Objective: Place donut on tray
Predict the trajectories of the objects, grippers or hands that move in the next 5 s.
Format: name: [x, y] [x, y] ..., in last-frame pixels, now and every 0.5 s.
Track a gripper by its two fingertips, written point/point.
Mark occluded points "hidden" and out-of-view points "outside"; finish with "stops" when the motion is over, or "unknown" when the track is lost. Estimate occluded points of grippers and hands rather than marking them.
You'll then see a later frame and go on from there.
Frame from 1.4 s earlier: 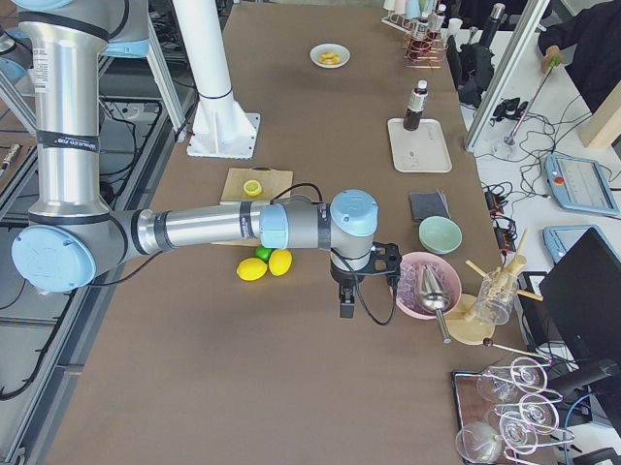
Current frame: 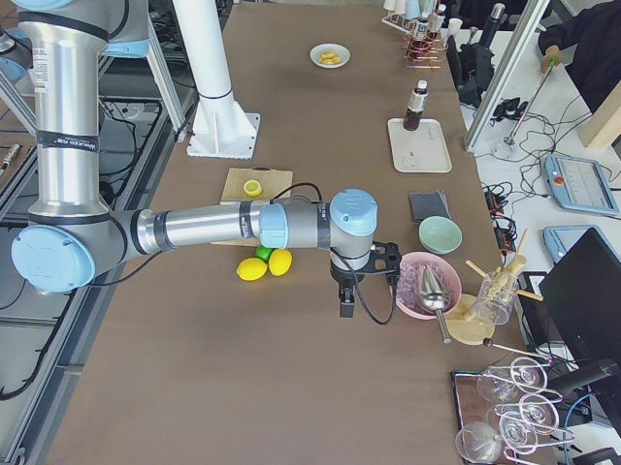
robot's left gripper: outside outside outside outside [352, 8]/[349, 16] [345, 21]/[341, 28] [340, 33]/[336, 39] [338, 35]/[334, 41] [336, 39]/[332, 44] [334, 41]/[331, 46] [332, 46]/[330, 48]
robot's right gripper: [345, 279]/[345, 312] [346, 278]/[346, 312] [347, 278]/[347, 311] [347, 276]/[348, 310] [347, 276]/[348, 310] [346, 276]/[347, 309] [344, 273]/[348, 306] [349, 255]/[353, 284] [357, 225]/[361, 254] [362, 212]/[366, 240] [364, 204]/[369, 232]

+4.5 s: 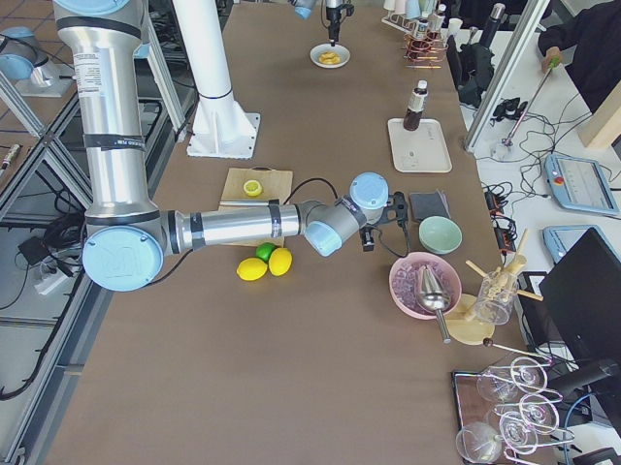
white plate: [330, 55] [330, 56] [329, 57] [333, 59] [345, 63] [347, 75] [349, 88] [343, 99] [338, 106] [334, 110] [334, 111]
yellow donut: [330, 58] [330, 59] [329, 60] [333, 62] [344, 64] hidden hidden hidden hidden hidden hidden
robot's left gripper: [334, 41]/[331, 46] [332, 46]/[330, 48] [330, 49]/[330, 50] [333, 50]/[333, 50] [345, 55]/[345, 55] [355, 63]/[355, 63] [351, 76]/[351, 76] [343, 92]/[343, 92] [335, 102]/[335, 102] stops
robot's right gripper: [362, 213]/[366, 241] [364, 204]/[369, 232] [365, 201]/[369, 229] [370, 183]/[374, 211] [378, 150]/[380, 177] [375, 116]/[374, 141] [362, 108]/[359, 133] [355, 109]/[352, 133] [351, 107]/[348, 132] [348, 113]/[345, 133] [347, 120]/[344, 138]

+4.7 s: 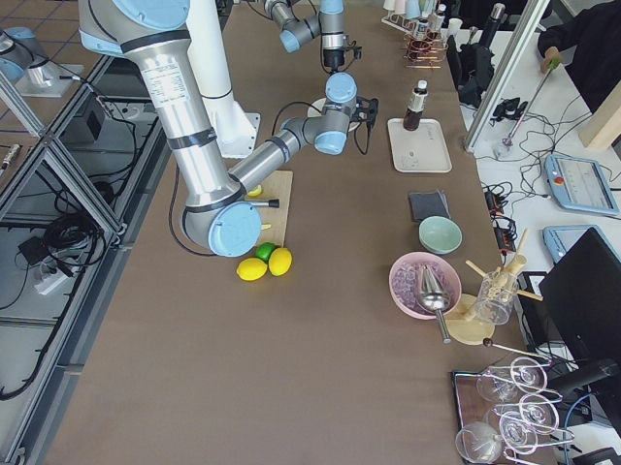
white plate: [333, 111] [334, 111] [336, 111] [337, 111] [338, 111] [338, 111] [340, 110] [342, 108] [346, 113] [353, 122] [366, 133]
yellow donut: hidden hidden hidden hidden hidden hidden hidden hidden hidden [354, 125] [367, 136]
robot's left gripper: [334, 102]/[334, 103] [335, 102]/[335, 102] [335, 101]/[335, 101] [337, 100]/[337, 101] [337, 101]/[337, 101] [337, 101]/[337, 101] [337, 101]/[337, 101] [334, 101]/[333, 104] [336, 98]/[335, 102] [340, 96]/[340, 99] [343, 93]/[344, 98]
robot's right gripper: [348, 117]/[344, 136] [345, 123]/[341, 141] [341, 126]/[337, 143] [339, 124]/[337, 132] [340, 123]/[338, 132] [340, 127]/[340, 131] [342, 131]/[342, 132] [343, 130]/[342, 132] [345, 132]/[344, 133] [345, 140]/[345, 141] [354, 152]/[354, 153]

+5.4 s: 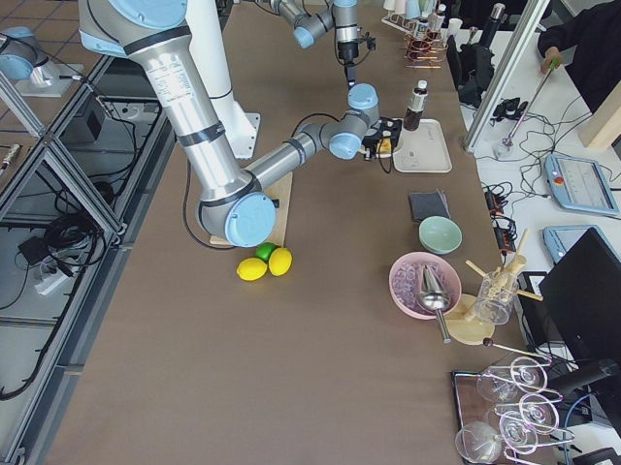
white plate: [376, 141] [405, 140] [422, 141] [424, 145] stops
yellow donut: [377, 144] [405, 143] [422, 143] [424, 147] stops
robot's left gripper: [350, 84]/[352, 89] [361, 68]/[362, 74] [367, 58]/[368, 65] [369, 58]/[369, 65] [370, 59]/[370, 66] [370, 57]/[370, 64] [372, 51]/[370, 58] [375, 42]/[375, 49] [371, 35]/[371, 43] [367, 9]/[365, 20] outside/[356, 2]
robot's right gripper: [381, 158]/[381, 159] [406, 151]/[406, 152] [422, 158]/[422, 159] [424, 161]/[423, 162] [425, 150]/[423, 160] [423, 141]/[416, 161] [396, 180]/[393, 200] [365, 259]/[371, 284] [326, 300]/[332, 331] [319, 304]/[324, 336] [326, 305]/[330, 337]

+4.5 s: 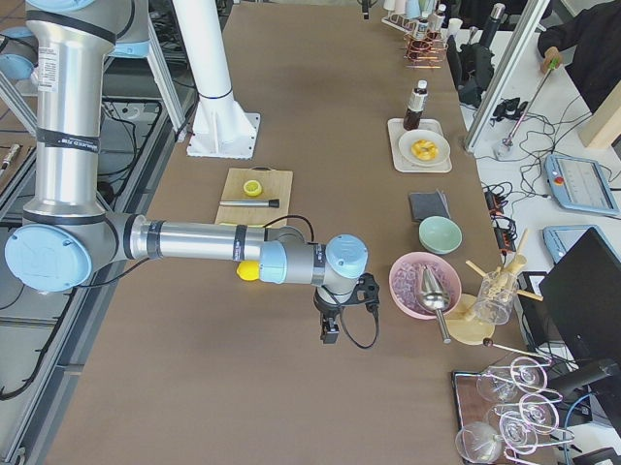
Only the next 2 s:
robot's left gripper: [368, 10]/[365, 21] outside/[356, 3] outside stops
robot's right gripper: [319, 304]/[324, 336] [326, 305]/[330, 337] [331, 310]/[335, 342] [337, 309]/[341, 342] [345, 306]/[349, 338]

